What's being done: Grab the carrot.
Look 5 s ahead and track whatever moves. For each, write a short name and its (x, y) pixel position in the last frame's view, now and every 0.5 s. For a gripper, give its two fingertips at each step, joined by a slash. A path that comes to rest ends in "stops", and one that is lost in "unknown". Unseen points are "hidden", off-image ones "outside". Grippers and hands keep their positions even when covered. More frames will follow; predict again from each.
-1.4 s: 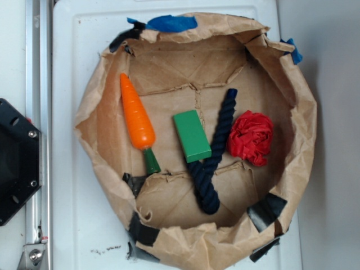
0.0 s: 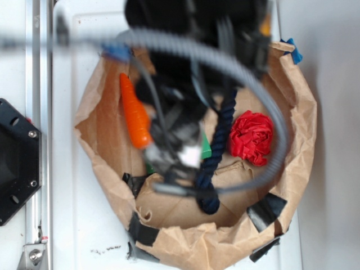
black robot gripper: (179, 127)/(228, 62) (137, 125)/(190, 66) (137, 127)/(191, 73) (130, 129)/(184, 76) (131, 129)/(185, 77) (135, 128)/(188, 78) (150, 124)/(202, 77) (166, 116)/(216, 70) (180, 108)/(231, 61) (163, 116)/(213, 71) (145, 125)/(195, 80)

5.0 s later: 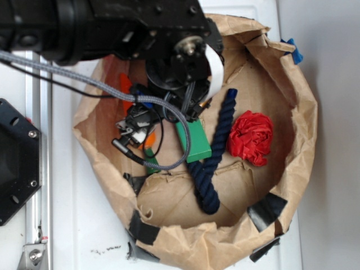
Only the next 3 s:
orange toy carrot: (139, 120) (137, 120) (139, 120) (140, 119) (145, 118) (149, 117) (151, 117)
green block: (192, 136) (192, 136) (192, 136) (192, 136) (195, 138) (198, 139) (200, 140)
black robot gripper: (145, 125)/(195, 80) (135, 132)/(185, 90) (129, 137)/(178, 100) (131, 136)/(176, 101) (136, 133)/(172, 105) (141, 131)/(169, 109) (144, 129)/(166, 111)

